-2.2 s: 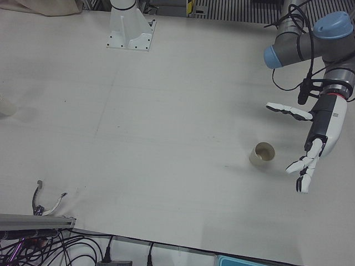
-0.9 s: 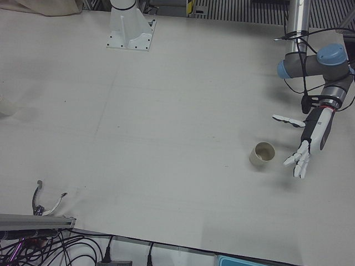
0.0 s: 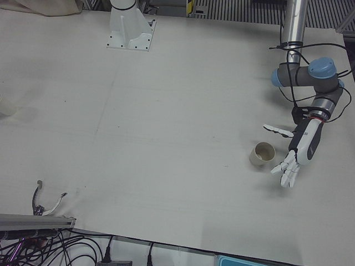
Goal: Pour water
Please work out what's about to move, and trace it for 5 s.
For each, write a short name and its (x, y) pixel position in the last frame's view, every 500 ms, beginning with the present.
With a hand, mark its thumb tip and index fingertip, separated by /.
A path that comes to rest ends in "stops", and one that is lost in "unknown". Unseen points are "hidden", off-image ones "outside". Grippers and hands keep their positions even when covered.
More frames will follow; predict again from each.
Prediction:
beige cup: (262, 154) (262, 154) (262, 154) (262, 154) (260, 153) (258, 152) (256, 151) (253, 150) (251, 149) stops
right robot hand: (263, 126)/(271, 172) (260, 129)/(267, 173) (257, 131)/(264, 175) (255, 131)/(261, 175) (252, 131)/(257, 175) (248, 132)/(252, 174) (245, 132)/(247, 172) (242, 132)/(244, 169) (240, 132)/(241, 166) (239, 134)/(240, 163) (239, 137)/(241, 160)

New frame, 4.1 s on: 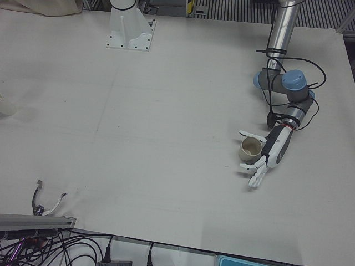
beige cup: (250, 149) (251, 148) (251, 147) (252, 147) (245, 144) (242, 143) stops
right robot hand: (239, 132)/(240, 165) (239, 135)/(240, 162) (239, 137)/(241, 159) (238, 140)/(242, 156) (232, 137)/(235, 153) (228, 136)/(232, 151) stops

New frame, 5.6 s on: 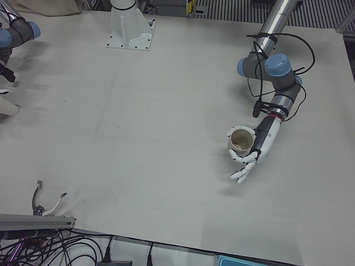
beige cup: (240, 141) (242, 141) (244, 141) (245, 141) (248, 137) (250, 134) (219, 128) (150, 118) (113, 107) (96, 96) (84, 89)
white paper cup: (6, 105) (6, 105) (8, 104) (9, 103) (8, 102) (8, 101) (7, 100) hidden hidden hidden (26, 84)
right robot hand: (227, 135)/(230, 150) (229, 135)/(232, 150) (230, 135)/(233, 150) (232, 134)/(235, 149) (235, 131)/(238, 146) (238, 128)/(240, 142) (209, 121)/(209, 136) (145, 109)/(138, 125) (111, 98)/(101, 114) (95, 88)/(83, 103) (84, 81)/(71, 95)
left robot hand: (9, 91)/(0, 114) (13, 89)/(0, 113) (17, 89)/(4, 112) (20, 88)/(7, 111) (17, 87)/(5, 110) (14, 87)/(2, 109) (13, 86)/(1, 108) outside outside outside outside

